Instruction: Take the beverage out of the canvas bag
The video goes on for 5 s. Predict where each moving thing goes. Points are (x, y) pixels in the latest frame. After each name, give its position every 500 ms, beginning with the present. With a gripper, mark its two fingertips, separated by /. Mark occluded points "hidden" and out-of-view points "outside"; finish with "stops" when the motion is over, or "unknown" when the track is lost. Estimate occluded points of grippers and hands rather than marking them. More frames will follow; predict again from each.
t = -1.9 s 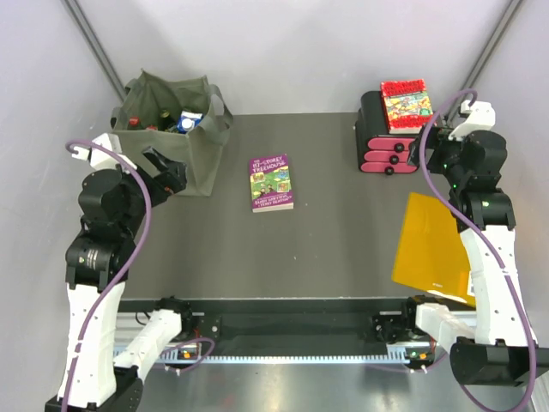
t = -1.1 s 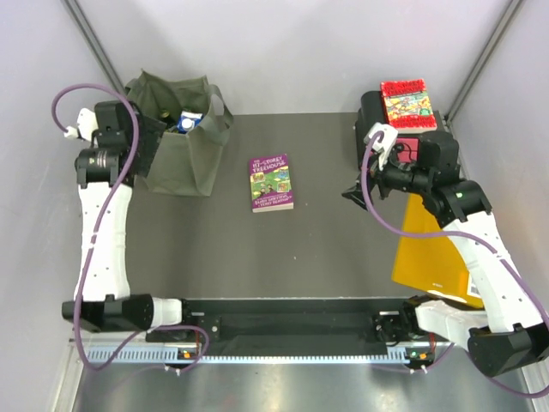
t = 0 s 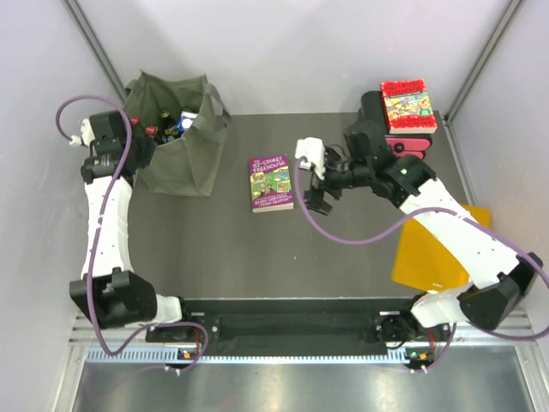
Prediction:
robot's left gripper: (152, 147)/(152, 146) (154, 167)/(154, 167) (156, 172)/(156, 172) (159, 173)/(159, 173) (160, 173)/(160, 173) (148, 186)/(157, 170) (137, 149)/(156, 129) (135, 132)/(154, 119) (143, 137)/(158, 129) (144, 133)/(156, 129) (147, 131)/(155, 128)
robot's right gripper: (301, 206)/(307, 171) (236, 189)/(230, 151) (193, 172)/(184, 140) (180, 177)/(170, 148) (177, 178)/(168, 155) (176, 169)/(172, 157) (177, 166)/(173, 156) stops

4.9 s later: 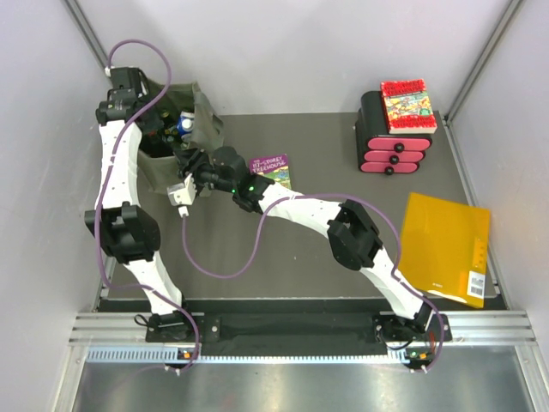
cola bottle with red cap: (161, 150) (159, 143) (157, 134) (157, 124) hidden hidden hidden hidden hidden hidden hidden
robot's left gripper: (147, 131)/(155, 128) (148, 130)/(156, 127) (145, 111)/(153, 107) (138, 90)/(147, 85) (137, 69)/(143, 66) (149, 62)/(149, 62) (156, 98)/(170, 90) (138, 109)/(163, 96) (144, 119)/(168, 107) (147, 120)/(172, 110) (156, 123)/(179, 114)
robot's right gripper: (177, 164)/(173, 155) (179, 171)/(173, 147) (182, 170)/(180, 140) (193, 160)/(198, 120) (193, 163)/(201, 123) (177, 142)/(192, 120) (187, 132)/(197, 99) (183, 157)/(186, 124) (190, 158)/(190, 143) (196, 163)/(196, 161) (195, 164)/(195, 162)

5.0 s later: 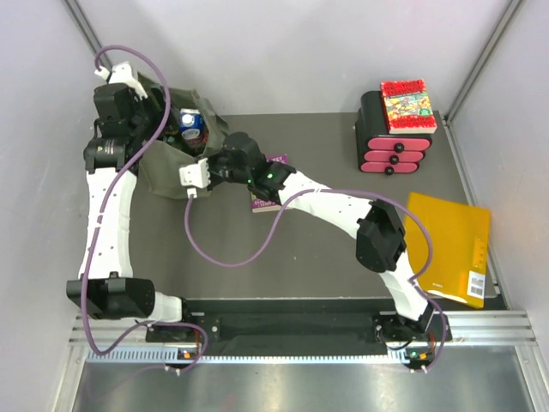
robot's left gripper: (155, 123)/(179, 114) (164, 118)/(185, 110) (165, 124)/(186, 116) (157, 114)/(180, 106) (157, 127)/(179, 118) (151, 127)/(175, 118) (135, 126)/(156, 110) (131, 130)/(148, 115) (129, 129)/(146, 115) (129, 129)/(143, 118) (131, 126)/(139, 121)
robot's right gripper: (195, 163)/(194, 162) (196, 164)/(196, 163) (195, 164)/(195, 162) (193, 163)/(193, 162) (191, 163)/(191, 162) (191, 163)/(191, 162) (188, 163)/(188, 161) (186, 163)/(186, 161) (184, 164)/(184, 162) stops

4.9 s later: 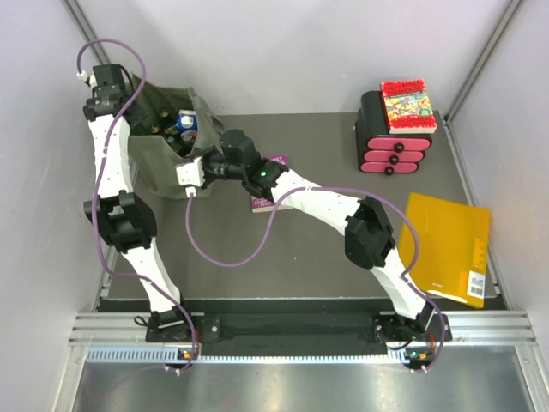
robot's left gripper: (131, 127)/(138, 121) (131, 127)/(139, 121) (129, 124)/(136, 118) (123, 119)/(130, 112) (118, 112)/(125, 105) (117, 110)/(124, 102) (115, 105)/(121, 97) (116, 103)/(122, 94) (122, 104)/(129, 94) (139, 96)/(139, 96) (136, 106)/(144, 94)
robot's right gripper: (182, 164)/(181, 163) (179, 166)/(178, 159) (167, 184)/(165, 166) (165, 174)/(167, 152) (162, 149)/(168, 125) (160, 148)/(169, 127) (162, 147)/(171, 127) (160, 141)/(170, 120) (172, 146)/(181, 126) (182, 148)/(188, 128) (183, 149)/(190, 128)

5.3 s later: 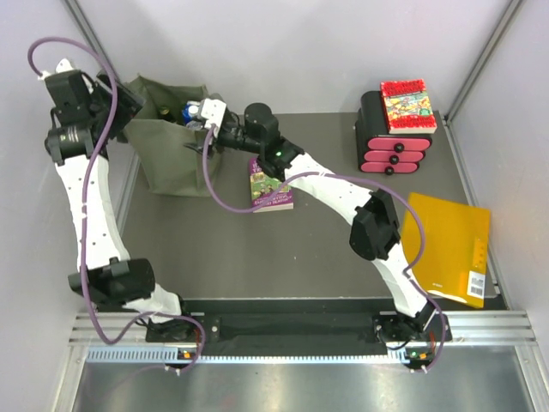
green canvas bag: (173, 137) (173, 137) (173, 137) (174, 137) (175, 138) (177, 140) (180, 149) (183, 170) (192, 198) (195, 203) (195, 203)
blue and purple juice carton: (196, 126) (196, 126) (196, 126) (196, 126) (196, 127) (195, 129) (197, 140) (204, 161) (215, 188) (218, 194) (219, 196)
cola bottle with red cap: hidden hidden hidden hidden hidden hidden (170, 175) (175, 199) (183, 229) (185, 234) (185, 234)
robot's left gripper: (125, 118)/(141, 100) (131, 147)/(147, 121) (131, 129)/(145, 106) (134, 129)/(146, 111) (144, 126)/(144, 126) (145, 140)/(145, 140) (146, 151)/(146, 151) (152, 177)/(152, 177) (161, 213)/(161, 213) (151, 205)/(165, 183) (147, 159)/(160, 141)
robot's right gripper: (184, 144)/(191, 120) (199, 155)/(205, 126) (194, 142)/(200, 112) (194, 151)/(199, 125) (196, 141)/(196, 138) (204, 153)/(204, 153) (205, 170)/(205, 170) (216, 196)/(216, 195) (229, 236)/(229, 235) (227, 257)/(218, 216) (239, 175)/(246, 141)

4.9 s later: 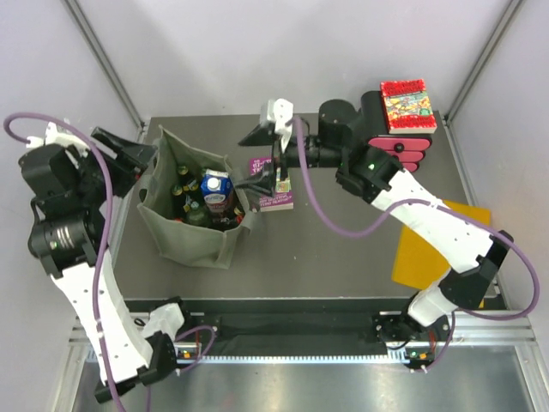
blue and purple juice carton: (219, 196) (219, 196) (219, 196) (219, 195) (218, 194) (216, 192) (212, 182) (207, 180) (204, 182) stops
robot's left gripper: (142, 165)/(155, 146) (206, 166)/(229, 153) (187, 178)/(217, 169) (199, 189)/(229, 188) (203, 187)/(230, 188) (204, 184)/(224, 183) (190, 157)/(212, 154) (181, 162)/(203, 157) (168, 169)/(191, 164) (169, 170)/(191, 164) (173, 166)/(195, 160)
robot's right gripper: (234, 184)/(238, 145) (256, 157)/(266, 131) (264, 163)/(274, 138) (267, 164)/(276, 138) (269, 164)/(278, 138) (270, 164)/(279, 137) (259, 163)/(265, 134) (210, 176)/(211, 143) (197, 183)/(199, 148) (189, 194)/(188, 159) (178, 190)/(180, 162)

